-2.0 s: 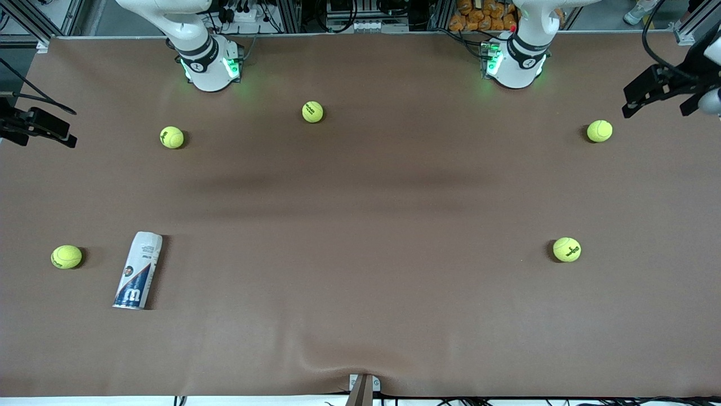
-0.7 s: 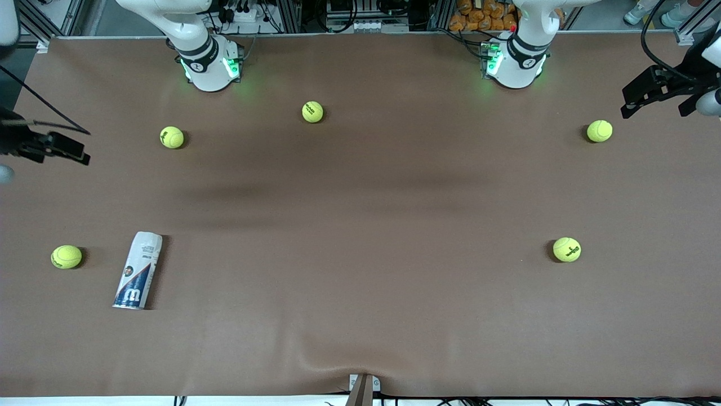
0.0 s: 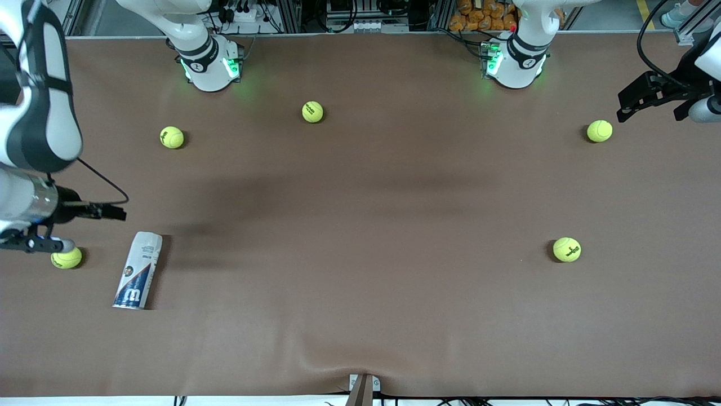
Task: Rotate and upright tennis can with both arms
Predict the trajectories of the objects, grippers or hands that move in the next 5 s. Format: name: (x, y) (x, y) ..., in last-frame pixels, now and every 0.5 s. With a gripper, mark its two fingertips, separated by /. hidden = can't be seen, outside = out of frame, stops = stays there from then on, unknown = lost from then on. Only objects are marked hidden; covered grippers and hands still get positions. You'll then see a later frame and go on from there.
white and blue tennis can: (137, 271) (137, 271) (137, 271) (137, 271) (137, 271) (137, 271) (137, 271) (137, 272) (155, 282) (211, 284) (314, 258)
robot's left gripper: (621, 118)/(674, 116) (613, 123)/(665, 121) (612, 125)/(663, 123) (610, 130)/(661, 128) (611, 130)/(662, 129) (615, 131)/(666, 129) (628, 132)/(679, 128) (635, 127)/(687, 123) (634, 123)/(686, 120) (635, 124)/(687, 120) (630, 126)/(682, 123)
robot's right gripper: (85, 210)/(121, 213) (90, 235)/(124, 236) (99, 250)/(131, 251) (107, 259)/(138, 260) (118, 264)/(147, 266) (123, 264)/(151, 265) (126, 263)/(154, 263) (132, 264)/(155, 264) (127, 276)/(153, 272) (195, 289)/(218, 271) (314, 258)/(321, 232)

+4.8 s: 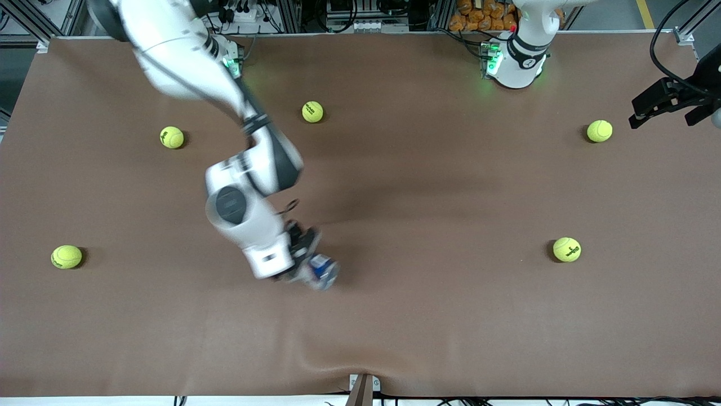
white and blue tennis can: (306, 266) (332, 241) (336, 236) (335, 236) (335, 229) (336, 217) (336, 214) (335, 219) stops
robot's left gripper: (633, 125)/(685, 121) (620, 128)/(670, 126) (587, 137)/(636, 138) (524, 171)/(563, 177) (455, 197)/(484, 199) (388, 208)/(409, 203) (372, 213)/(387, 203) (379, 216)/(388, 213) (379, 221)/(384, 223) (374, 225)/(377, 227) (360, 222)/(363, 224)
robot's right gripper: (287, 268)/(299, 243) (334, 251)/(332, 226) (331, 248)/(330, 223) (330, 249)/(329, 221) (330, 238)/(328, 209) (294, 238)/(300, 206) (219, 258)/(245, 232) (133, 250)/(168, 231) (35, 192)/(82, 179) (29, 154)/(74, 149) (21, 137)/(67, 137)

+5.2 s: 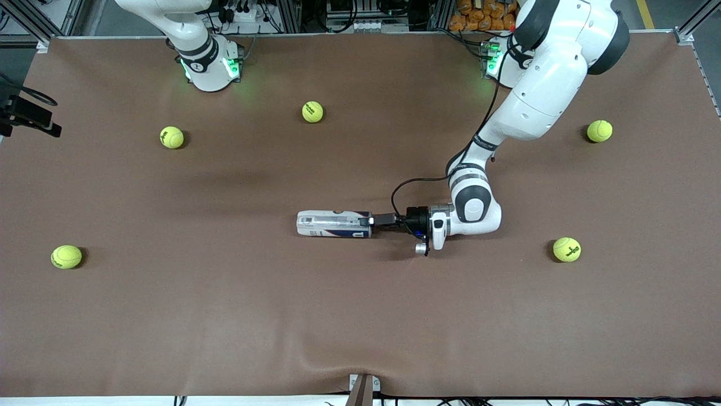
white and blue tennis can: (333, 223) (325, 230) (333, 225) (350, 215) (344, 193) (355, 188) (360, 190) stops
robot's left gripper: (359, 223)/(361, 224) (355, 232)/(355, 232) (353, 222)/(354, 222) (360, 211)/(362, 211) (335, 179)/(337, 179) (339, 171)/(341, 171) (343, 177)/(345, 177) (338, 178)/(353, 180) (332, 172)/(369, 176) (412, 158)/(458, 157) (521, 137)/(573, 138)

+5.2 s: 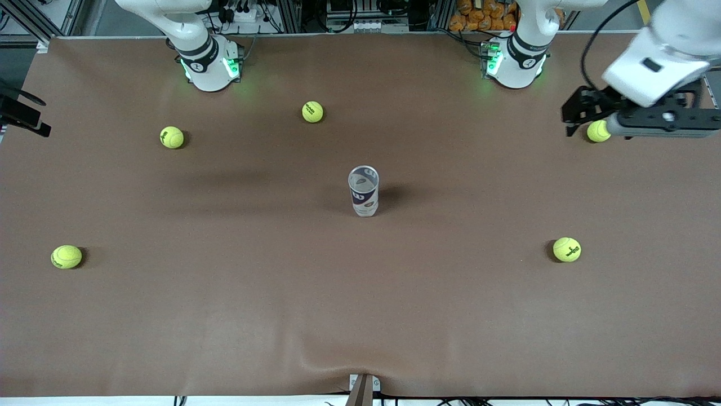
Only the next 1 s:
robot's left gripper: (569, 133)/(623, 135) (605, 128)/(654, 126) (612, 123)/(661, 120)

